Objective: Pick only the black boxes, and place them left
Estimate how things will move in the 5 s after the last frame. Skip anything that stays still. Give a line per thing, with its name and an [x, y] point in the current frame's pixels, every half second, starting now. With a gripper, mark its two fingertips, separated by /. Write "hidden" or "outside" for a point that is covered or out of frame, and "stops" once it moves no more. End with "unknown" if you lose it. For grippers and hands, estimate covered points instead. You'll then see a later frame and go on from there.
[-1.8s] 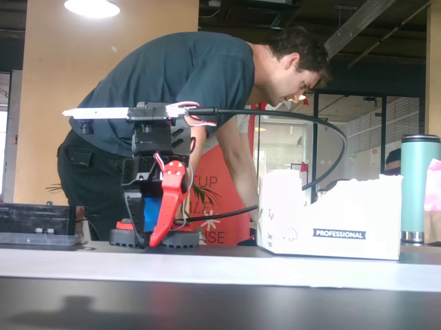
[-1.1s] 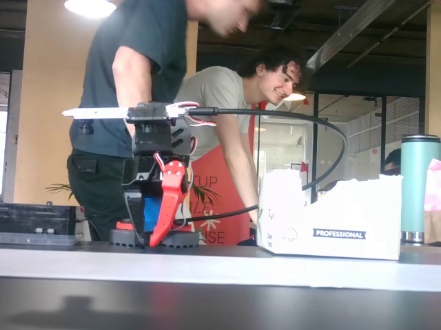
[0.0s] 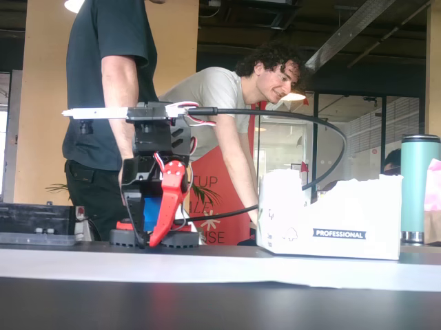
black and white box: hidden hidden hidden hidden hidden hidden hidden [1, 220] [2, 219] [57, 186] [170, 151]
gripper: [147, 254]/[147, 254] [147, 249]/[147, 249] [150, 180]/[193, 179] [125, 109]/[204, 120] [80, 105]/[162, 123] [65, 101]/[154, 121] outside/[92, 141] outside/[43, 178] outside/[33, 269] [12, 239]/[45, 248] [212, 120]/[243, 114]

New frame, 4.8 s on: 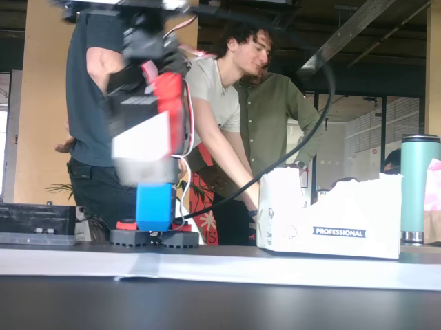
black and white box: [143, 140] [211, 167] [280, 194] [349, 221] stops
black and white box: hidden hidden hidden hidden hidden [4, 219] [26, 220] [66, 221] [83, 222] [124, 196] [238, 135]
green cube: hidden hidden hidden [57, 252] [100, 253] [135, 254] [179, 255] [227, 257] [265, 258] [298, 260] [336, 261]
red cube: hidden hidden hidden hidden hidden hidden hidden [39, 250] [68, 251] [103, 253] [143, 254]
gripper: [128, 170]/[160, 171] [298, 94]/[320, 85] [312, 147]/[332, 142] [318, 169]/[370, 168] [271, 84]/[332, 72] [171, 76]/[260, 83] [76, 84]/[167, 114] [45, 132]/[135, 172] [60, 186]/[161, 213] [93, 245]/[129, 249] [235, 140]/[265, 135]

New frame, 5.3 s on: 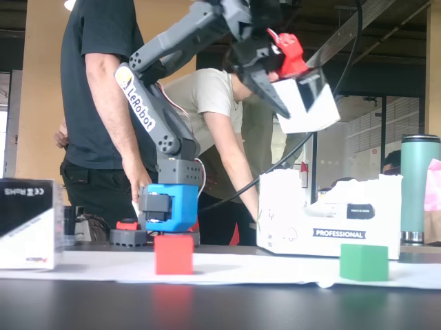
black and white box: [305, 101] [322, 145] hidden hidden hidden hidden hidden hidden hidden hidden hidden
black and white box: [28, 224] [66, 225] [112, 228] [159, 230] [201, 231] [237, 232] [267, 232] [291, 231] [308, 208] [315, 155] [322, 127]
green cube: [364, 263] [401, 264] [439, 265] hidden hidden hidden hidden hidden hidden hidden hidden
red cube: [174, 254] [212, 256] [255, 258] [300, 260] [340, 261] [375, 263] [396, 263] hidden hidden hidden hidden
yellow cube: hidden hidden [14, 248] [57, 250] [96, 251] [132, 252] [170, 253] [210, 254] [250, 256] [289, 258] [324, 259]
gripper: [295, 128]/[320, 119] [310, 160]/[332, 157] [305, 155]/[351, 153] [280, 108]/[335, 107] [171, 95]/[260, 99] [154, 134]/[256, 140] [152, 178]/[265, 182] [243, 237]/[364, 222] [297, 261]/[330, 256] [338, 124]/[361, 117] [306, 147]/[323, 144]

